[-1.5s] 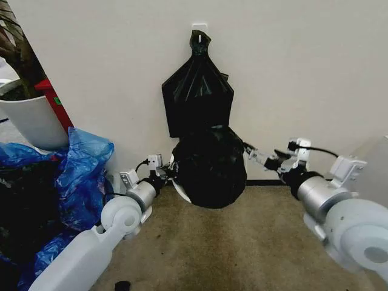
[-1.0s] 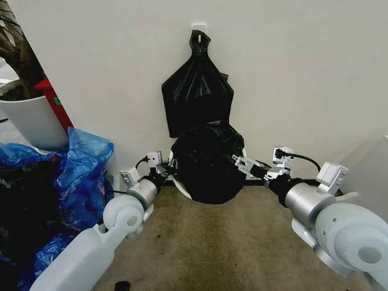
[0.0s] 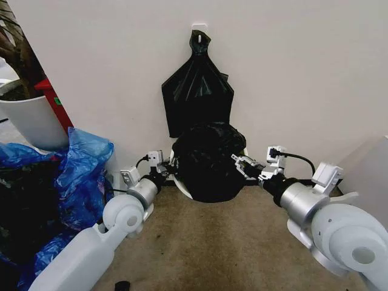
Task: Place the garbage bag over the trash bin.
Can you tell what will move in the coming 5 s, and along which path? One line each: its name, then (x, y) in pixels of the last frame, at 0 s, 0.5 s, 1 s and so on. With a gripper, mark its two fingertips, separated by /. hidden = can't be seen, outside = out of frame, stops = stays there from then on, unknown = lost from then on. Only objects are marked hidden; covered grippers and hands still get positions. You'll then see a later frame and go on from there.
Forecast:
black garbage bag: (209, 162) (211, 164) (212, 165) (212, 163) (210, 161) (209, 158) (205, 157) (203, 150) (203, 147) (204, 147) (202, 150)
white trash bin: (208, 168) (207, 170) (206, 171) (204, 170) (203, 169) (202, 167) (199, 164) (197, 158) stops
robot's left gripper: (179, 151)/(180, 151) (178, 152)/(178, 152) (177, 156)/(177, 156) (179, 160)/(179, 160) (175, 153)/(176, 153) (175, 156)/(175, 156) (172, 158)/(173, 158) (168, 149)/(168, 149) stops
robot's right gripper: (237, 152)/(231, 151) (240, 147)/(240, 147) (253, 145)/(253, 145) (254, 159)/(253, 159) (250, 170)/(250, 170) (268, 161)/(257, 161) (273, 177)/(252, 168) (247, 181)/(235, 162) (240, 181)/(230, 164) (236, 178)/(231, 171) (224, 187)/(224, 187)

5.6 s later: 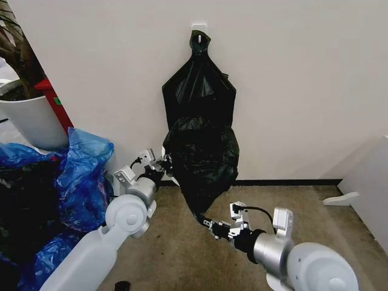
black garbage bag: (201, 161) (202, 166) (204, 172) (207, 176) (198, 173) (192, 176) (196, 188) (202, 197) (207, 202) (211, 208) (216, 212)
white trash bin: (199, 159) (200, 166) (202, 173) (205, 177) (197, 173) (192, 176) (195, 188) (202, 196) (208, 200) (213, 204) (218, 207)
robot's left gripper: (170, 150)/(170, 150) (171, 159)/(171, 159) (171, 169)/(172, 169) (174, 176)/(174, 176) (166, 171)/(167, 171) (160, 172)/(160, 172) (162, 178)/(163, 177) (170, 178)/(171, 179) (186, 183)/(186, 183) (187, 180)/(188, 180) (187, 178)/(188, 179)
robot's right gripper: (199, 218)/(199, 218) (204, 216)/(204, 216) (215, 217)/(215, 217) (226, 219)/(226, 219) (229, 219)/(222, 219) (245, 210)/(224, 212) (257, 179)/(230, 184) (256, 151)/(237, 147) (253, 162)/(246, 163) (241, 174)/(235, 174) (236, 173)/(234, 173)

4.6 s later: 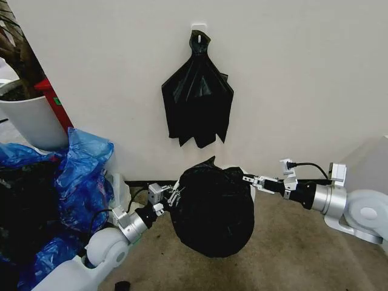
black garbage bag: (212, 209) (217, 213) (222, 217) (223, 218) (219, 213) (216, 208) (203, 193) (207, 194) (216, 200) (223, 202) (235, 206)
white trash bin: (215, 204) (219, 208) (223, 212) (225, 213) (221, 209) (217, 206) (202, 194) (206, 195) (215, 201) (222, 203) (233, 207)
robot's left gripper: (187, 180)/(187, 180) (188, 178)/(188, 179) (193, 184)/(193, 185) (201, 190)/(201, 190) (202, 189)/(202, 190) (190, 183)/(190, 183) (173, 179)/(173, 179) (179, 184)/(179, 184) (187, 185)/(187, 185) (192, 186)/(193, 186) (201, 189)/(201, 189)
robot's right gripper: (240, 175)/(235, 175) (236, 173)/(235, 172) (239, 167)/(239, 167) (242, 172)/(242, 172) (246, 178)/(246, 178) (253, 158)/(244, 162) (266, 153)/(241, 156) (230, 184)/(213, 188) (221, 199)/(218, 199) (229, 201)/(229, 201) (227, 204)/(227, 204)

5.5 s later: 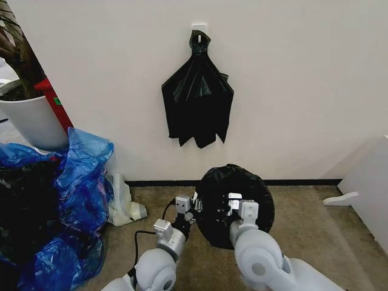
black garbage bag: (235, 206) (234, 205) (237, 209) (239, 214) (243, 219) (242, 221) (235, 215) (231, 213) (227, 208) (209, 194) (205, 192)
white trash bin: (233, 207) (232, 206) (235, 210) (238, 213) (241, 216) (241, 218) (233, 212) (229, 210) (225, 206) (207, 194) (203, 192)
robot's left gripper: (200, 189)/(201, 189) (201, 189)/(201, 189) (202, 193)/(203, 193) (206, 194)/(206, 194) (207, 195)/(207, 195) (207, 197)/(208, 197) (198, 194)/(198, 194) (196, 195)/(197, 195) (195, 192)/(195, 192) (176, 185)/(176, 185) (174, 185)/(175, 185)
robot's right gripper: (221, 203)/(221, 203) (231, 196)/(231, 196) (234, 196)/(234, 196) (233, 198)/(233, 198) (231, 196)/(231, 196) (231, 195)/(231, 195) (225, 198)/(224, 198) (218, 198)/(218, 198) (209, 199)/(209, 199) (224, 167)/(217, 168) (242, 165)/(222, 163)

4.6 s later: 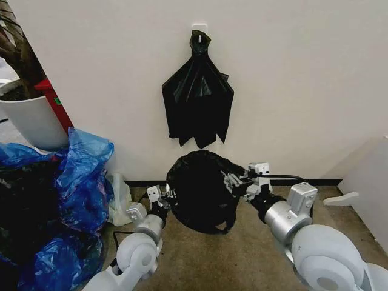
robot's left gripper: (175, 185)/(175, 185) (175, 185)/(175, 185) (175, 185)/(175, 185) (175, 185)/(175, 185) (175, 184)/(176, 184) (177, 185)/(177, 185) (177, 185)/(178, 185) (176, 187)/(176, 187) (176, 195)/(176, 195) stops
robot's right gripper: (230, 164)/(221, 165) (243, 167)/(223, 162) (246, 167)/(231, 156) (237, 167)/(228, 160) (234, 163)/(234, 162) (246, 158)/(246, 158) (242, 167)/(242, 167) (256, 163)/(248, 159) (254, 193)/(244, 193) (243, 213)/(231, 211) (246, 216)/(240, 215)

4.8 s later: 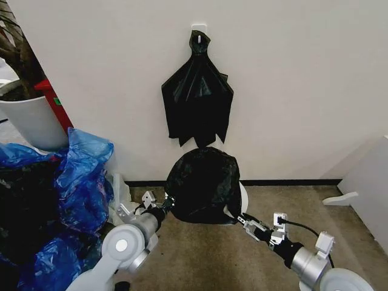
black garbage bag: (204, 186) (206, 188) (207, 190) (201, 190) (196, 189) (214, 199) (221, 198) (224, 198) (226, 198) (228, 199) (232, 200)
white trash bin: (207, 190) (209, 191) (212, 192) (203, 191) (196, 189) (212, 198) (219, 197) (222, 198) (224, 198) (226, 199) (230, 200)
robot's left gripper: (177, 196)/(177, 196) (180, 197)/(180, 197) (180, 197)/(180, 196) (173, 196)/(173, 196) (168, 190)/(168, 190) (187, 193)/(187, 193) (190, 188)/(190, 188) (191, 187)/(191, 187) (189, 182)/(189, 182) (193, 186)/(194, 186) (196, 182)/(196, 182)
robot's right gripper: (243, 213)/(235, 212) (244, 214)/(243, 214) (246, 226)/(236, 229) (264, 209)/(244, 215) (269, 181)/(244, 180) (216, 173)/(204, 176) (210, 179)/(210, 179) (217, 175)/(217, 175) (211, 186)/(211, 186) (219, 177)/(219, 177) (216, 193)/(216, 193)

